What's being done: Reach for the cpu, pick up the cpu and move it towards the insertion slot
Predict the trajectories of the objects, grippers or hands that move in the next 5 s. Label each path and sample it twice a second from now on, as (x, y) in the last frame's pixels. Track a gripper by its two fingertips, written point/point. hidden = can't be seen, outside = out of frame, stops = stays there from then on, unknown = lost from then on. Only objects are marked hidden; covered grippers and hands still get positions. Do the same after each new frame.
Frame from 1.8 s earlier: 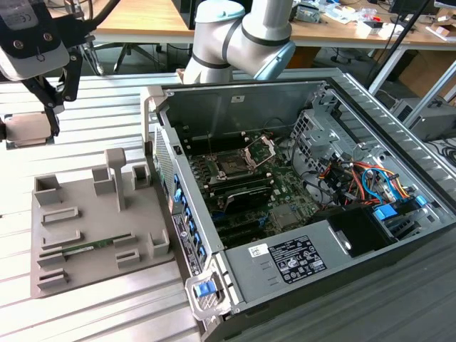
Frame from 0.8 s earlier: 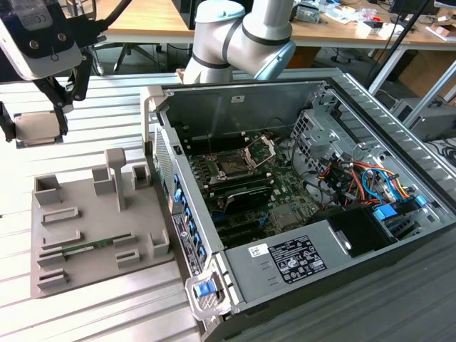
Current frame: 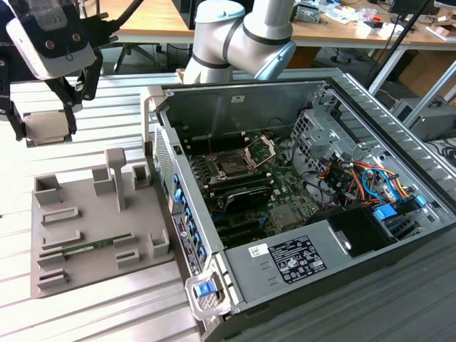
square silver CPU: (47, 128) (52, 128) (58, 127) (63, 127) (68, 126) (72, 126) (78, 125) (86, 124) (91, 124) (96, 123) (100, 123)
gripper: (69, 124)/(26, 130) (74, 123)/(31, 130) (79, 123)/(36, 129) (83, 122)/(41, 129) (88, 122)/(46, 128) (93, 122)/(52, 128) (98, 121)/(57, 127) (107, 120)/(67, 126) (111, 120)/(71, 126) (114, 120)/(75, 125) (118, 119)/(79, 125)

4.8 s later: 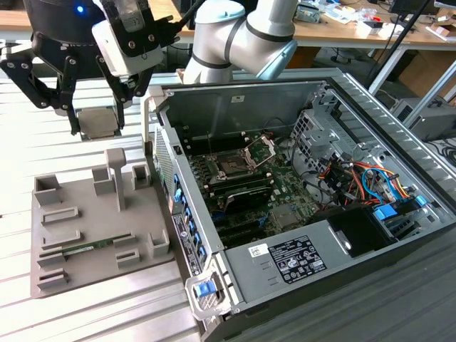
square silver CPU: (98, 123) (102, 123) (106, 122) (109, 122) (113, 122) (119, 121) (124, 120) (129, 120) (133, 119) (137, 119) (143, 118)
gripper: (117, 120)/(78, 125) (120, 119)/(82, 125) (124, 119)/(86, 124) (127, 118)/(90, 124) (131, 118)/(94, 124) (137, 118)/(100, 123) (142, 117)/(105, 123) (145, 117)/(109, 122) (150, 117)/(114, 122) (154, 116)/(119, 121) (159, 116)/(124, 121)

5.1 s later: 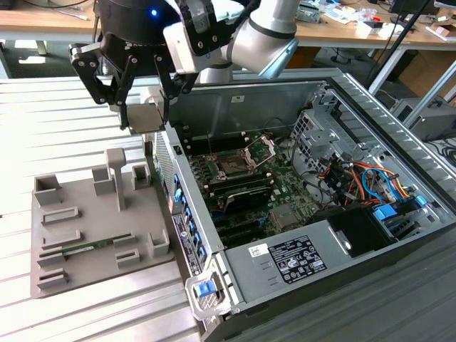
square silver CPU: (145, 118) (148, 118) (153, 117) (157, 117) (161, 117) (164, 116) (167, 116) (171, 115) (174, 115) (177, 115) (180, 115)
gripper: (160, 116)/(125, 121) (164, 115)/(130, 120) (168, 115)/(135, 120) (172, 114)/(139, 120) (175, 114)/(142, 119) (178, 114)/(145, 119) (181, 114)/(149, 119) (185, 113)/(153, 118) (188, 113)/(156, 118) (190, 113)/(159, 118) (193, 113)/(162, 117)

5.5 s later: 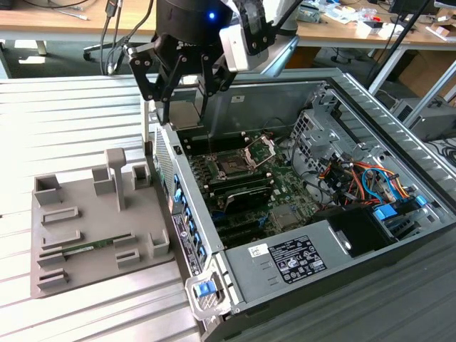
square silver CPU: (183, 115) (186, 114) (189, 114) (193, 114) (196, 113) (198, 113) (201, 113) (203, 113) (206, 112) (208, 112) (212, 112)
gripper: (197, 112)/(166, 117) (200, 112)/(169, 117) (203, 112)/(172, 116) (206, 112)/(175, 116) (209, 111)/(178, 116) (211, 111)/(181, 116) (213, 111)/(184, 115) (215, 111)/(186, 115) (218, 110)/(189, 115) (220, 110)/(192, 115) (224, 110)/(195, 114)

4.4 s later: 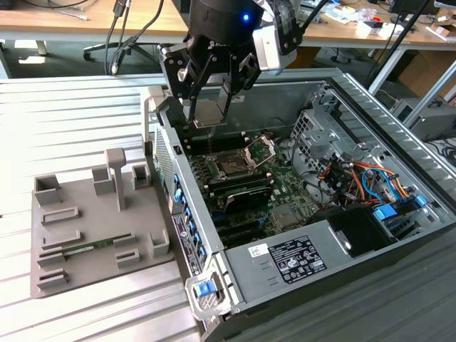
square silver CPU: (207, 112) (211, 112) (214, 112) (217, 111) (220, 111) (224, 111) (227, 110) (231, 110) (234, 110) (236, 109) (239, 109)
gripper: (220, 110)/(191, 115) (223, 110)/(194, 114) (226, 110)/(197, 114) (228, 110)/(200, 114) (232, 109)/(205, 114) (236, 109)/(208, 113) (238, 109)/(211, 113) (241, 108)/(214, 113) (244, 108)/(217, 112) (246, 108)/(220, 112) (249, 108)/(223, 112)

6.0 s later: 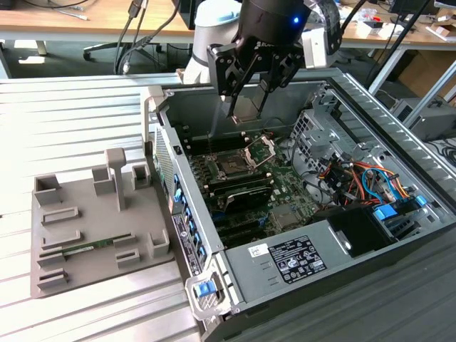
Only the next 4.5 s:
square silver CPU: (244, 108) (247, 108) (250, 108) (253, 108) (256, 107) (259, 107) (261, 107) (263, 107) (265, 106) (267, 106)
gripper: (254, 107)/(229, 111) (257, 107)/(231, 111) (259, 107)/(234, 111) (263, 107)/(237, 111) (266, 106)/(241, 110) (268, 106)/(243, 110) (270, 106)/(245, 110) (272, 106)/(248, 110) (274, 106)/(250, 109) (276, 105)/(252, 109)

